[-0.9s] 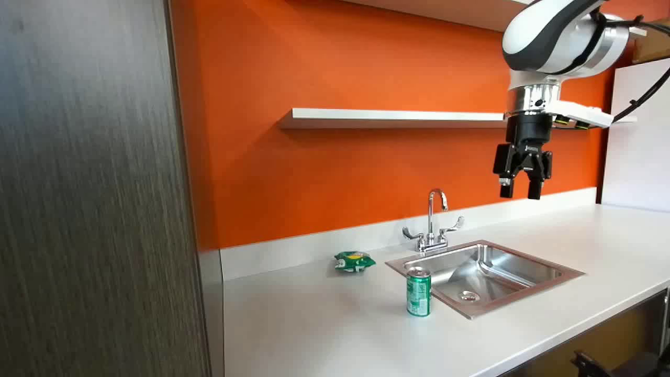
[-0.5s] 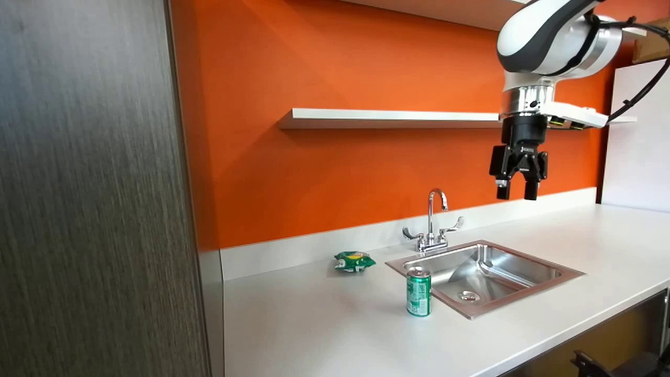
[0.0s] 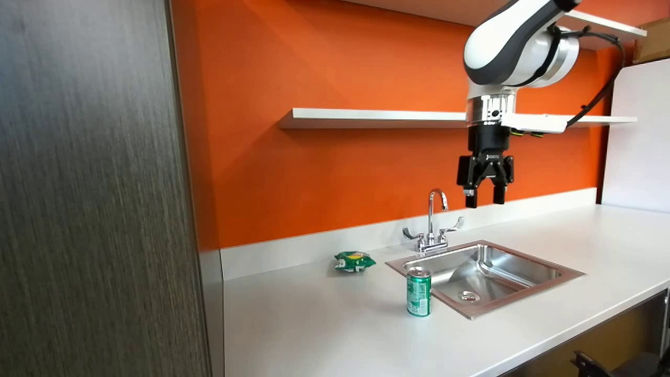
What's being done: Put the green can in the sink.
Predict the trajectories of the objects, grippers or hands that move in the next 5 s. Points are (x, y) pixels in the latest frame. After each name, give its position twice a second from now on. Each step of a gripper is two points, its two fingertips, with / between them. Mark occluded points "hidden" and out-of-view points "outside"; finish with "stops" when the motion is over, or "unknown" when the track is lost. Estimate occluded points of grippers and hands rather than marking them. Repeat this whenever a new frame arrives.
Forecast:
green soda can: (419, 292) (419, 292) (419, 292) (419, 292) (419, 292) (419, 292) (419, 292) (419, 292) (419, 292) (420, 285) (426, 271)
gripper: (496, 204)/(473, 208) (471, 223)/(446, 229) (458, 245)/(434, 252) (446, 258)/(422, 267) (438, 264)/(414, 273) (433, 269)/(409, 278) (431, 275)/(407, 283) (431, 278)/(407, 286) (430, 281)/(409, 289) (428, 281)/(411, 286) (432, 263)/(415, 267)

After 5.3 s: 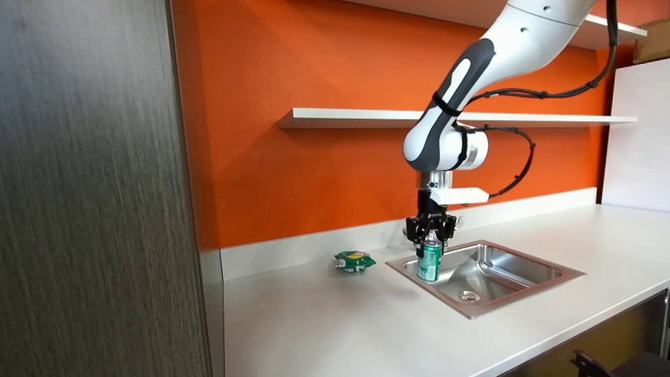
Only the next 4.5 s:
green soda can: (430, 260) (454, 252) (462, 263) (465, 279) (468, 293) (469, 297) stops
gripper: (438, 255)/(421, 258) (464, 246)/(446, 248) (472, 258)/(454, 259) (475, 276)/(456, 276) (478, 289)/(459, 290) (478, 294)/(460, 294) (479, 295)/(460, 295) (484, 281)/(456, 281) (487, 258)/(460, 258) (493, 250)/(467, 254)

